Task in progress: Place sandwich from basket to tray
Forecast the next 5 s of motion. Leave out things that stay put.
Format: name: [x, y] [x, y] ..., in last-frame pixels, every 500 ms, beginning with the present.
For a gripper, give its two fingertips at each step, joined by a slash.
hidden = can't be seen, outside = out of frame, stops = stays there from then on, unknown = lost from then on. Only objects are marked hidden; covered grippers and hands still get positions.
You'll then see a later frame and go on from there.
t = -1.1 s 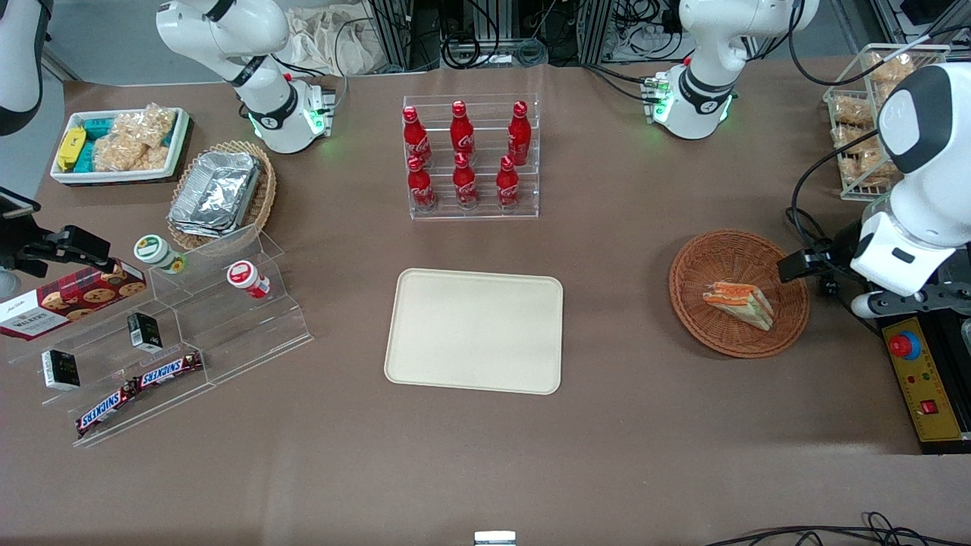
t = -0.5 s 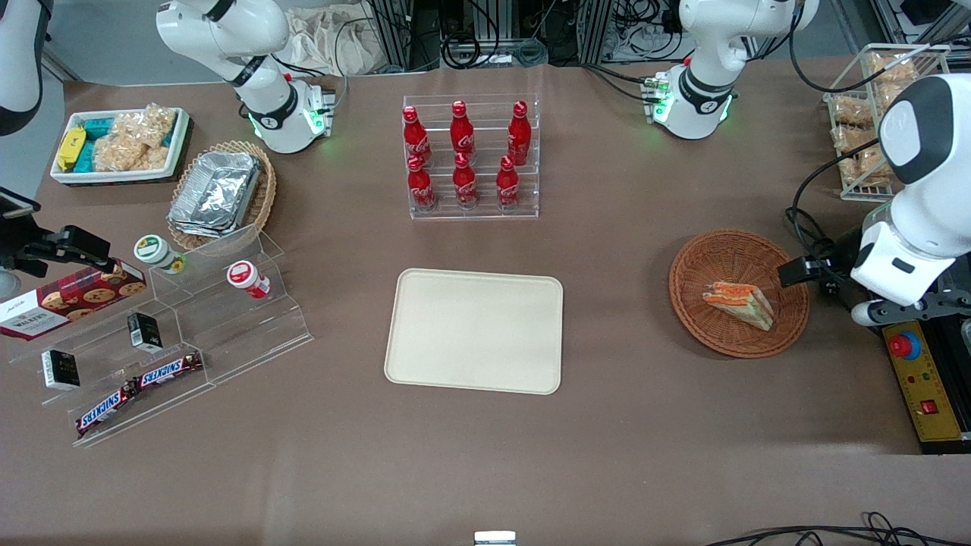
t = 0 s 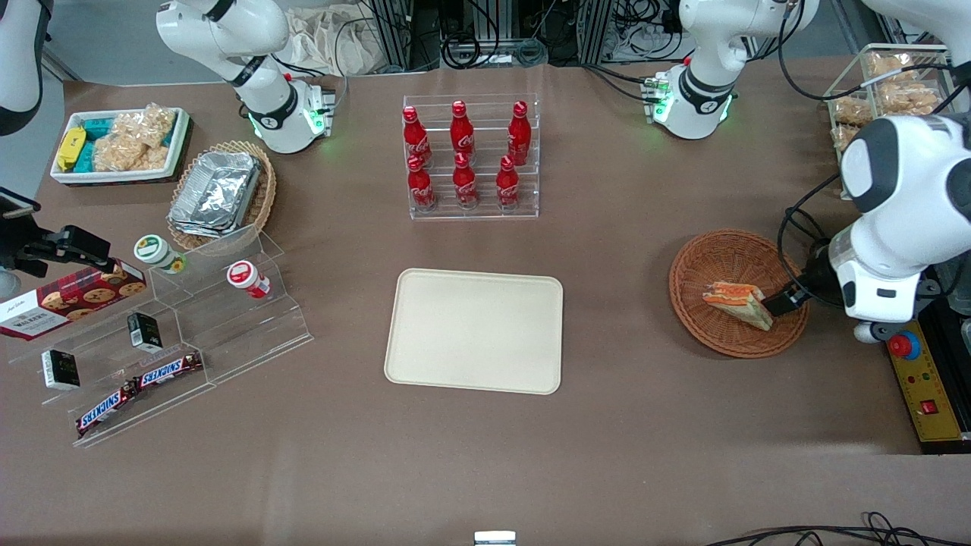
wrapped triangular sandwich: [740, 303] [740, 303] [740, 303] [740, 303] [740, 303] [740, 303] [743, 305] [773, 295] [729, 298] [659, 310] [586, 324]
gripper: [775, 314]/[810, 284] [751, 316]/[774, 283] [748, 310]/[767, 276] [748, 313]/[763, 277] [747, 318]/[761, 282] [744, 318]/[755, 290] [754, 315]/[759, 302] [784, 304]/[789, 296] [741, 301]/[750, 296] [584, 289]/[593, 288] [540, 322]/[549, 322]

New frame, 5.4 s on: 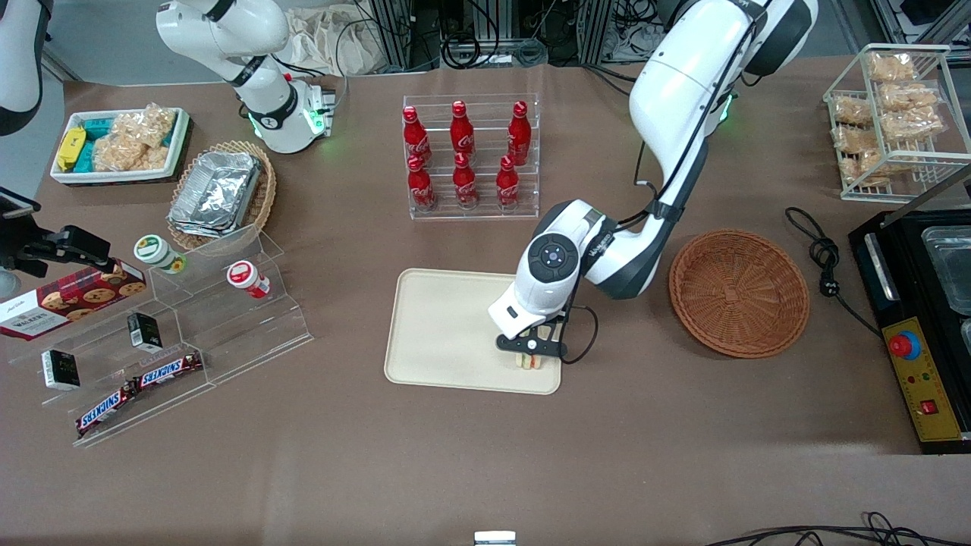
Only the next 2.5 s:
gripper: [526, 327]/[535, 328] [523, 325]/[540, 327] [519, 319]/[563, 323] [593, 306]/[644, 303] [712, 277]/[765, 262] [749, 236]/[802, 220]

